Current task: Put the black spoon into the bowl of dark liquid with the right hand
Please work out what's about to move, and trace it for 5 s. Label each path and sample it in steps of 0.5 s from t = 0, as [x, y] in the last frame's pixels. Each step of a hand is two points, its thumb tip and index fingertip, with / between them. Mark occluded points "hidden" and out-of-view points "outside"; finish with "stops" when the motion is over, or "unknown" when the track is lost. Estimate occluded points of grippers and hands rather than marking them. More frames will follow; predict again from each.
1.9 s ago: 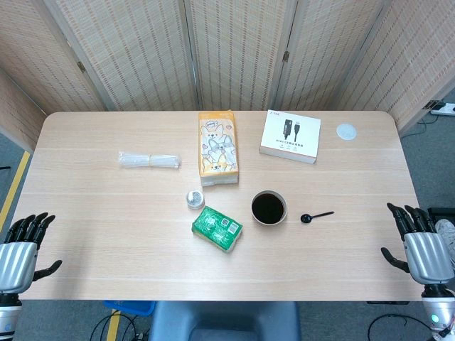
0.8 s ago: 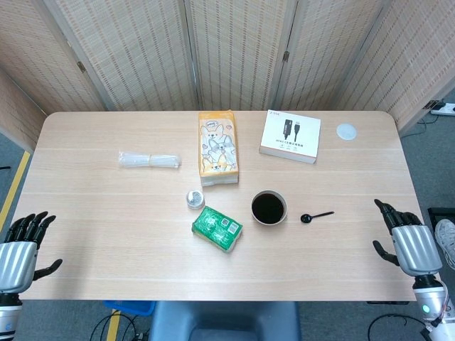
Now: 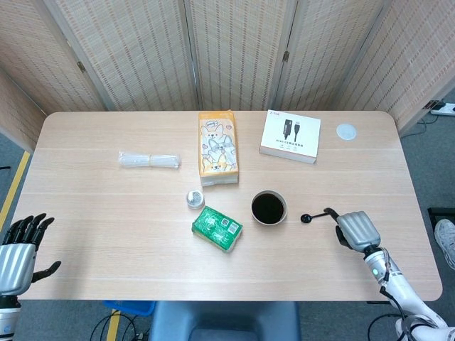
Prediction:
black spoon: [316, 217] [316, 217] [316, 216] [317, 215] [317, 214] [316, 214] [319, 237] [321, 241] [321, 241] [321, 241] [318, 238]
left hand: [60, 262]/[53, 219] [61, 263]/[54, 219] [58, 264]/[52, 220] [60, 264]/[54, 220] [60, 265]/[54, 221] [60, 266]/[53, 222] [61, 266]/[55, 222] [60, 267]/[54, 223] [62, 269]/[55, 224] [59, 271]/[52, 227] [57, 271]/[50, 228]
right hand: [338, 227]/[325, 210] [323, 230]/[311, 216] [317, 232]/[305, 219] [325, 237]/[312, 222] [329, 240]/[316, 223] [330, 240]/[317, 224] [334, 238]/[323, 225] [328, 246]/[316, 222] [327, 251]/[316, 224] [322, 250]/[311, 224] [317, 245]/[306, 221]

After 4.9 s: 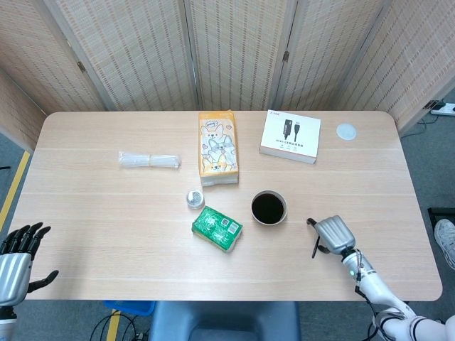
black spoon: [318, 239] [314, 235] [312, 233] [311, 233] [312, 232] [313, 232] [312, 230] [311, 229] [298, 226] [280, 215] [269, 206]
left hand: [58, 271]/[50, 227] [55, 272]/[48, 228] [55, 272]/[48, 228] [55, 273]/[47, 229] [54, 274]/[45, 231] [52, 275]/[43, 232] [51, 275]/[42, 232] [51, 276]/[41, 232] [51, 275]/[41, 232] [48, 276]/[38, 232] [44, 277]/[33, 233]
right hand: [318, 247]/[308, 222] [311, 239]/[301, 215] [307, 238]/[298, 220] [307, 238]/[298, 223] [305, 237]/[295, 223] [302, 237]/[292, 224] [302, 236]/[293, 225] [302, 235]/[292, 225] [288, 232]/[283, 225] [271, 216]/[268, 211] [259, 202]/[257, 197]

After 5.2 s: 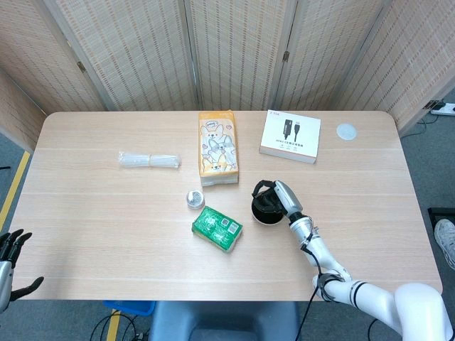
black spoon: [265, 204] [267, 210] [270, 204] [268, 209] [272, 208] [266, 206] [271, 208] [264, 207] [274, 208] [264, 205] [271, 210]
right hand: [255, 200]/[254, 195] [257, 207]/[257, 202] [261, 199]/[261, 193] [260, 208]/[259, 202] [265, 208]/[264, 203] [257, 205]/[257, 199] [265, 208]/[264, 202] [255, 205]/[255, 199] [268, 208]/[267, 202] [255, 203]/[255, 198] [262, 211]/[262, 205]

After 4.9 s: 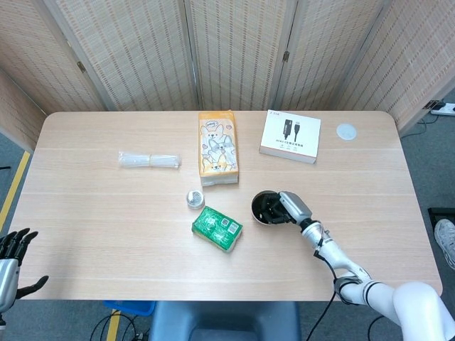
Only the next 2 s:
black spoon: [272, 210] [268, 207] [272, 207] [267, 210] [262, 211]
left hand: [48, 277]/[38, 232] [48, 277]/[38, 233] [50, 277]/[40, 233] [55, 275]/[47, 231] [65, 271]/[58, 228]
right hand: [263, 212]/[262, 206] [259, 205]/[258, 200] [265, 206]/[264, 201] [274, 213]/[270, 190] [306, 212]/[299, 192]

